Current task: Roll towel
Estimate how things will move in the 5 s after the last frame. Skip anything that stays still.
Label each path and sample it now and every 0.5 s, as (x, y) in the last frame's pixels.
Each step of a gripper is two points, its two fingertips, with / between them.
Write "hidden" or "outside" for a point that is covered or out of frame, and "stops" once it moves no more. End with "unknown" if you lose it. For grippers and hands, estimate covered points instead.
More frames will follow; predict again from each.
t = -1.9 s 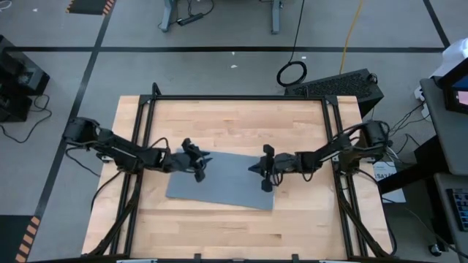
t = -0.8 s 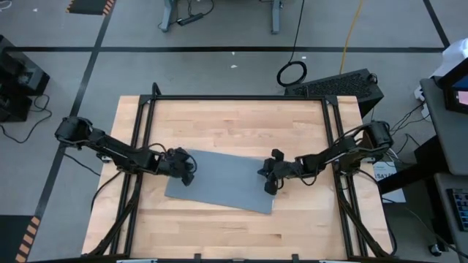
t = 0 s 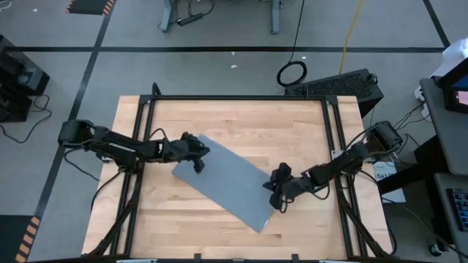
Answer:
blue-gray towel: (229, 182) (230, 182) (231, 177) (231, 172) (232, 168) (233, 163) (233, 163) (236, 160) stops
robot's left gripper: (209, 149)/(210, 151) (196, 165)/(197, 167) (205, 145)/(206, 147) (217, 139)/(218, 140) (208, 156)/(209, 158) (213, 143)/(213, 144) (212, 156)/(213, 158) (213, 149)/(214, 150) (220, 155)/(221, 156) (219, 184)/(219, 187) (218, 182)/(218, 187)
robot's right gripper: (262, 185)/(262, 185) (253, 172)/(253, 172) (261, 186)/(261, 186) (257, 183)/(257, 183) (266, 193)/(266, 193) (261, 193)/(261, 193) (263, 190)/(263, 190) (263, 195)/(263, 195) (261, 197)/(261, 197) (266, 209)/(264, 204) (267, 206)/(263, 199)

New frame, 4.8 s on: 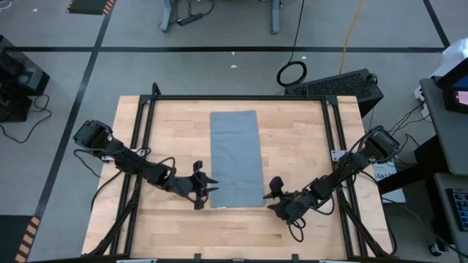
blue-gray towel: (236, 159) (236, 159) (236, 159) (236, 159) (236, 159) (236, 159) (235, 162) (233, 169) (230, 172) stops
robot's left gripper: (218, 183)/(218, 188) (218, 182)/(218, 187) (218, 181)/(218, 187) (213, 195)/(212, 206) (214, 201)/(213, 214) (216, 202)/(216, 206) (214, 209)/(214, 209) (208, 203)/(208, 203) (209, 221)/(208, 221) (207, 208)/(207, 208) (208, 206)/(208, 207)
robot's right gripper: (267, 206)/(263, 198) (265, 207)/(261, 202) (262, 206)/(259, 201) (261, 204)/(260, 203) (259, 203)/(259, 203) (259, 203)/(259, 203) (260, 211)/(260, 211) (255, 209)/(255, 209) (256, 219)/(256, 219) (254, 204)/(254, 204) (254, 205)/(253, 200)

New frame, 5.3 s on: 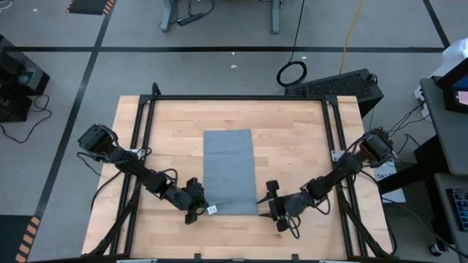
blue-gray towel: (230, 172) (230, 172) (230, 172) (230, 172) (230, 172) (227, 176) (224, 180) (224, 177) (224, 173) stops
robot's left gripper: (208, 205)/(208, 206) (208, 205)/(208, 206) (208, 205)/(208, 207) (204, 201)/(204, 211) (209, 207)/(208, 221) (209, 207)/(209, 212) (206, 220)/(206, 221) (203, 205)/(203, 206) stops
robot's right gripper: (258, 214)/(256, 204) (254, 218)/(252, 207) (254, 213)/(253, 203) (253, 211)/(253, 205) (253, 209)/(253, 207) (253, 209)/(253, 208) (252, 216)/(252, 215) (249, 209)/(249, 208) (250, 203)/(250, 202) (255, 213)/(253, 202) (256, 223)/(253, 214)

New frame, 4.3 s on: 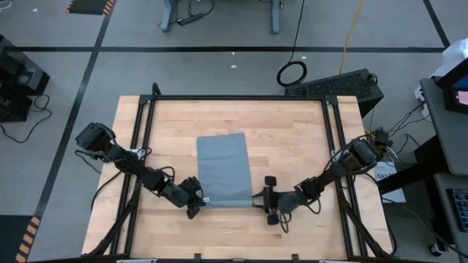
blue-gray towel: (224, 171) (224, 171) (223, 171) (223, 171) (225, 170) (227, 168) (227, 167) (227, 167) (234, 176) stops
robot's left gripper: (204, 204)/(204, 204) (204, 204)/(204, 204) (204, 204)/(204, 204) (204, 204)/(204, 205) (204, 202)/(205, 204) (205, 193)/(209, 201) (201, 190)/(203, 201) (203, 193)/(203, 198) (207, 200)/(207, 201) (209, 195)/(209, 196) (209, 190)/(210, 196)
robot's right gripper: (252, 205)/(252, 197) (257, 224)/(254, 214) (252, 223)/(248, 214) (247, 212)/(244, 201) (247, 203)/(245, 192) (248, 203)/(247, 193) (248, 203)/(247, 193) (248, 204)/(247, 194) (255, 217)/(253, 206) (254, 211)/(254, 202) (254, 211)/(255, 206)

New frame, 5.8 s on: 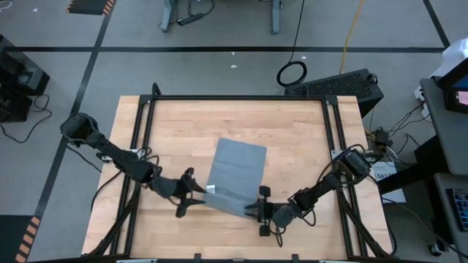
blue-gray towel: (235, 178) (236, 177) (236, 177) (236, 176) (235, 175) (235, 175) (235, 175) (234, 178) (232, 181) (232, 182) (227, 192)
robot's left gripper: (207, 193)/(206, 202) (211, 190)/(211, 191) (212, 191)/(212, 192) (212, 191)/(212, 192) (211, 193)/(211, 194) (210, 196)/(209, 211) (212, 196)/(211, 203) (209, 207)/(209, 208) (210, 203)/(211, 203) (210, 202)/(211, 202) (208, 216)/(208, 217)
robot's right gripper: (244, 213)/(244, 208) (245, 209)/(245, 208) (250, 217)/(250, 211) (251, 217)/(253, 204) (251, 212)/(253, 203) (252, 210)/(253, 205) (252, 211)/(253, 207) (255, 219)/(254, 213) (252, 228)/(251, 215) (247, 223)/(248, 213) (249, 227)/(248, 227)

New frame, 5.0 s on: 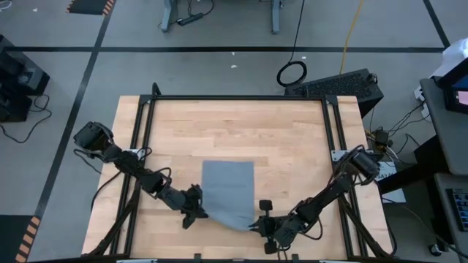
blue-gray towel: (227, 193) (226, 185) (223, 196) (221, 190) (217, 188) (217, 187) (217, 191) (217, 196) stops
robot's left gripper: (208, 216)/(208, 216) (204, 209)/(205, 209) (202, 221)/(202, 221) (202, 209)/(202, 209) (202, 205)/(202, 207) (201, 202)/(203, 208) (201, 206)/(202, 213) (198, 216)/(197, 219) (195, 213)/(193, 222) (202, 212)/(200, 224) (204, 213)/(204, 232)
robot's right gripper: (248, 228)/(248, 227) (248, 216)/(248, 216) (248, 231)/(248, 231) (248, 215)/(248, 215) (250, 216)/(249, 208) (245, 225)/(243, 214) (239, 211)/(239, 207) (239, 215)/(239, 215) stops

